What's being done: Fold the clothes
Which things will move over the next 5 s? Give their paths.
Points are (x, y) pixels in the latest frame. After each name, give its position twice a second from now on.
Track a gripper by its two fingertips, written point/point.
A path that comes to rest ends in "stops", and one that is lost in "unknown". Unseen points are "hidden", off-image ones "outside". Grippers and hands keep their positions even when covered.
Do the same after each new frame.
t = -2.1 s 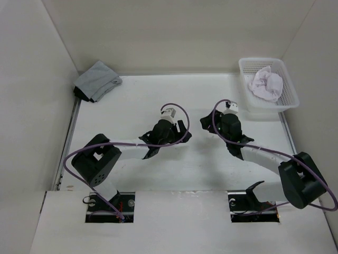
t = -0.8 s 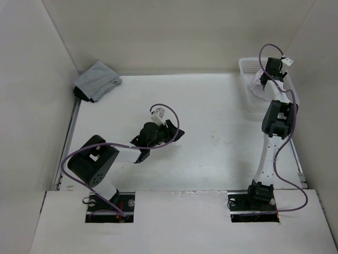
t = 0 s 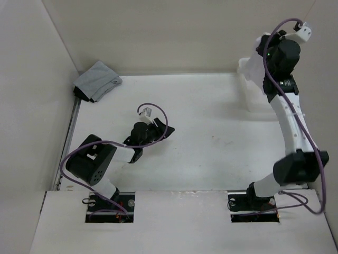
white tank top: (257, 68) (207, 111) (182, 144) (182, 144) (182, 136) (184, 140) (184, 116) (181, 104) (180, 122) (183, 127) (183, 127)
robot's left gripper: (169, 130)/(174, 128) (139, 119)/(144, 115) (146, 144)/(152, 142) (155, 142)/(157, 141) (156, 124)/(157, 123) (125, 88)/(126, 88) (121, 88)/(122, 88) (118, 67)/(118, 66) (125, 126)/(127, 124) (135, 149)/(139, 146) (149, 151)/(153, 149)
robot's right gripper: (265, 36)/(265, 36) (193, 112)/(200, 112) (204, 142)/(208, 144) (195, 156)/(202, 157) (199, 148)/(199, 148) (221, 122)/(221, 122) (210, 116)/(210, 116) (197, 55)/(197, 55) (202, 94)/(202, 94) (213, 125)/(216, 126) (219, 134)/(221, 134)

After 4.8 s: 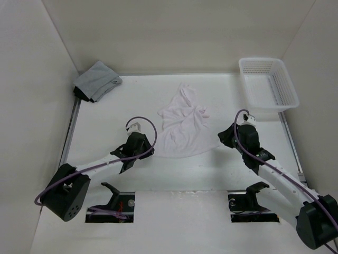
white tank top: (183, 127) (182, 127) (179, 128) (179, 128) (179, 127) (178, 117) (172, 112) (170, 115) (169, 53) (172, 115) (173, 110)
robot's left gripper: (149, 150)/(153, 149) (148, 146)/(149, 146) (138, 145)/(139, 145) (138, 146)/(139, 146) (139, 145)/(140, 144) (125, 103)/(126, 103) (96, 59)/(97, 59) (115, 60)/(116, 59) (106, 48)/(107, 47) (123, 134)/(124, 133) (126, 130)/(127, 129)
robot's right gripper: (219, 134)/(220, 134) (216, 134)/(222, 137) (204, 151)/(210, 152) (204, 154)/(206, 155) (204, 153)/(204, 153) (233, 109)/(233, 109) (258, 59)/(258, 59) (215, 49)/(215, 49) (229, 44)/(229, 44) (207, 148)/(207, 148) (206, 143)/(206, 143)

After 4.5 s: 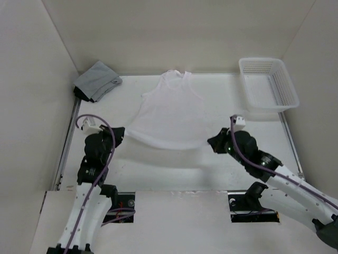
white tank top: (172, 115) (173, 110) (173, 105) (173, 108) (173, 109) (173, 109) (173, 109) (173, 109) (172, 116) (167, 144) (164, 162)
robot's left gripper: (122, 127)/(123, 127) (125, 136)/(126, 136) (139, 79)/(140, 78) (132, 112)/(136, 108) (137, 129)/(141, 125) (139, 128)/(140, 127) (140, 127)/(141, 126) (140, 127)/(141, 126) (137, 119)/(138, 118) (108, 119)/(109, 118) (126, 128)/(127, 127)
robot's right gripper: (208, 139)/(208, 139) (205, 154)/(205, 154) (209, 86)/(209, 86) (208, 106)/(209, 107) (203, 122)/(207, 124) (204, 127)/(209, 130) (204, 127)/(207, 129) (204, 127)/(205, 128) (208, 126)/(208, 126) (232, 130)/(232, 130) (211, 126)/(211, 126)

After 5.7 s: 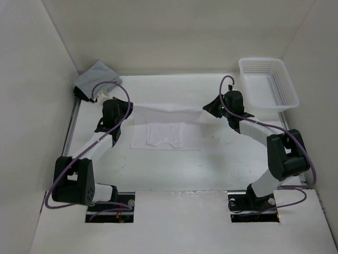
white tank top: (166, 126) (167, 137) (164, 140) (163, 140) (163, 140) (163, 140) (164, 138) (166, 139) (166, 140) (171, 140) (177, 142)
robot's left gripper: (131, 104)/(132, 103) (125, 129)/(125, 128) (123, 139)/(124, 138) (119, 148)/(121, 145) (118, 152)/(122, 145) (122, 147)/(124, 145) (126, 133)/(127, 132) (127, 153)/(128, 151) (143, 141)/(145, 139) (154, 141)/(156, 139) (153, 138)/(156, 136)
robot's right gripper: (204, 107)/(204, 107) (208, 129)/(208, 129) (204, 152)/(204, 152) (192, 155)/(197, 156) (189, 157)/(193, 157) (190, 155)/(190, 155) (199, 130)/(199, 130) (202, 148)/(202, 148) (200, 142)/(206, 145) (198, 144)/(198, 144) (205, 130)/(205, 130)

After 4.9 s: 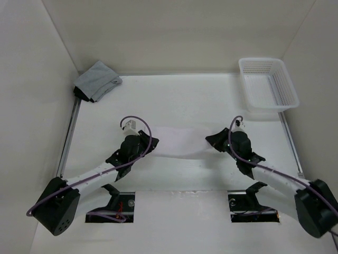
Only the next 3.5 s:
robot's left gripper: (155, 141)/(158, 139) (148, 134)/(151, 133) (141, 133)/(144, 131) (162, 140)/(165, 139) (165, 146)/(167, 145) (164, 143)/(166, 142) (166, 139)/(168, 138) (148, 128)/(153, 125)
robot's right gripper: (206, 138)/(206, 138) (186, 129)/(186, 129) (154, 142)/(162, 141) (176, 133)/(176, 133) (173, 131)/(173, 131) (177, 121)/(177, 121) (178, 150)/(178, 150) (178, 140)/(183, 141)

